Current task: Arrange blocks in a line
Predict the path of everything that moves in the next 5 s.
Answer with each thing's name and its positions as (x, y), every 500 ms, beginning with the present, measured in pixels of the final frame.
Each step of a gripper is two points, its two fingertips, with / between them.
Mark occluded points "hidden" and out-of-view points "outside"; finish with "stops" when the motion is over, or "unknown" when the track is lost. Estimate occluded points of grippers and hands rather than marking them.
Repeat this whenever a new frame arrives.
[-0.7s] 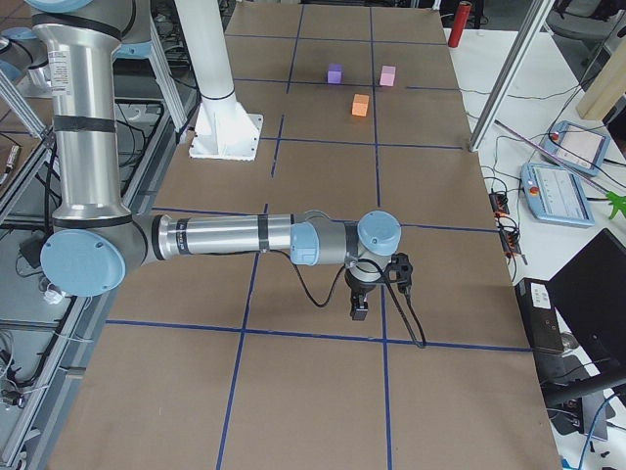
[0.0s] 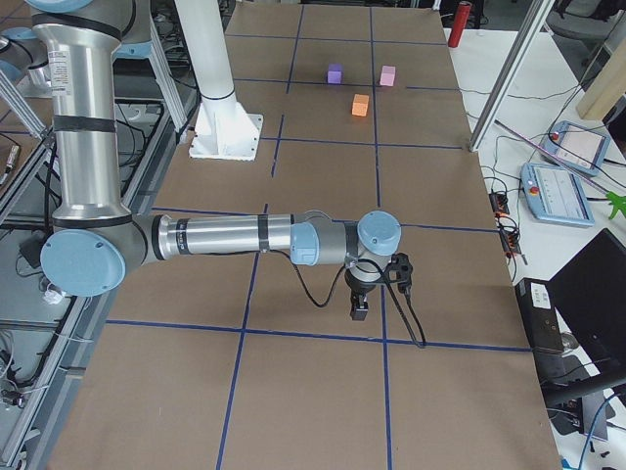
orange block: (360, 105) (360, 105) (360, 105) (360, 105) (360, 105) (361, 101) (361, 98) (362, 92) (363, 80) (363, 75) (362, 75)
right gripper: outside outside (371, 69)/(373, 60) (367, 84)/(368, 75) (363, 103)/(363, 94) (362, 103)/(362, 94) (360, 101)/(362, 92) (359, 97)/(361, 88) (362, 84)/(363, 76) (363, 79)/(364, 71) (362, 78)/(363, 70)

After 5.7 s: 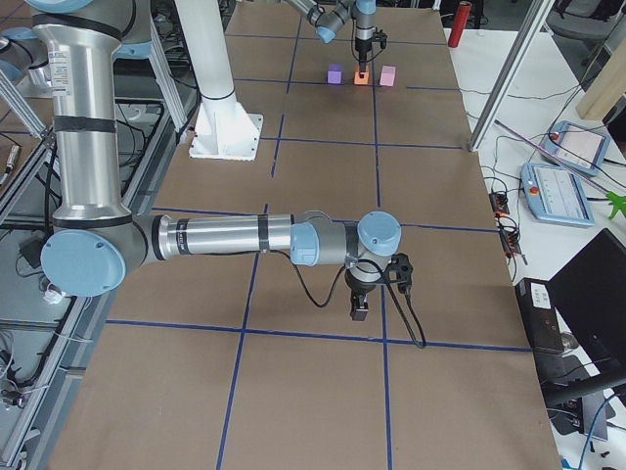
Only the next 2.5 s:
right gripper: (362, 77)/(363, 69) (369, 54)/(370, 46) (376, 33)/(376, 26) outside outside outside

